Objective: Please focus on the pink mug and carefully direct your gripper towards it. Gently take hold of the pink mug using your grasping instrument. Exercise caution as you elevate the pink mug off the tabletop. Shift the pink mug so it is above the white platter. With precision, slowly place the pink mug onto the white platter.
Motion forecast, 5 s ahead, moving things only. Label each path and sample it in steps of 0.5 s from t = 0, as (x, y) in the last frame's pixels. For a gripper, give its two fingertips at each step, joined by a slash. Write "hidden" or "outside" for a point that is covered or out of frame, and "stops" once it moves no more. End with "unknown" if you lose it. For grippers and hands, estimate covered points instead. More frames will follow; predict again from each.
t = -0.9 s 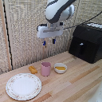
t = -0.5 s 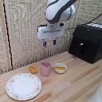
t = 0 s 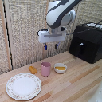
pink mug: (46, 69) (46, 69) (46, 69) (46, 69) (46, 69) (45, 70) (44, 68) (44, 58) (39, 53) (32, 58) (26, 69)
gripper: (56, 48)/(47, 49) (57, 54)/(47, 55) (58, 60)/(49, 61) (58, 66)/(48, 67) (56, 69)/(47, 70) (53, 70)/(46, 71) (50, 68)/(49, 69) (51, 56)/(51, 56) (46, 51)/(46, 51) (38, 55)/(38, 55) (32, 66)/(31, 67)

